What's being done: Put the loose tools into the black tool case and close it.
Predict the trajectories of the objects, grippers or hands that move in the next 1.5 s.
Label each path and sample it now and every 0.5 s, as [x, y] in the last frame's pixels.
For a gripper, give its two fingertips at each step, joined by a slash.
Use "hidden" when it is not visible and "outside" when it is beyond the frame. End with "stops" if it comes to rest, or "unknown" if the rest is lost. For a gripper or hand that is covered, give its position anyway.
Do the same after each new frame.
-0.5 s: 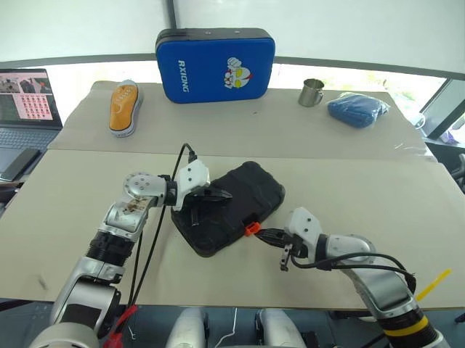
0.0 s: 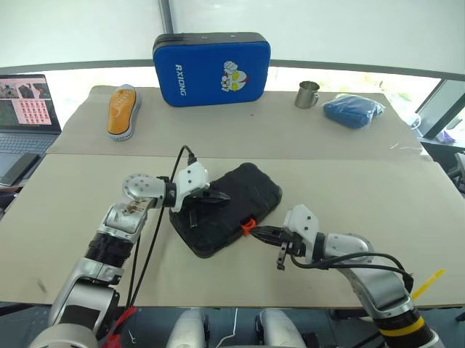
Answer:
black tool case with orange latch: [226, 210] [223, 210] [220, 211] [217, 212]
left gripper: [230, 199]/[230, 196] [227, 203]/[225, 197] [221, 207]/[217, 196] [198, 216]/[190, 195]
right gripper: [250, 230]/[250, 232] [252, 227]/[251, 232] [256, 226]/[254, 232] [275, 225]/[267, 240]

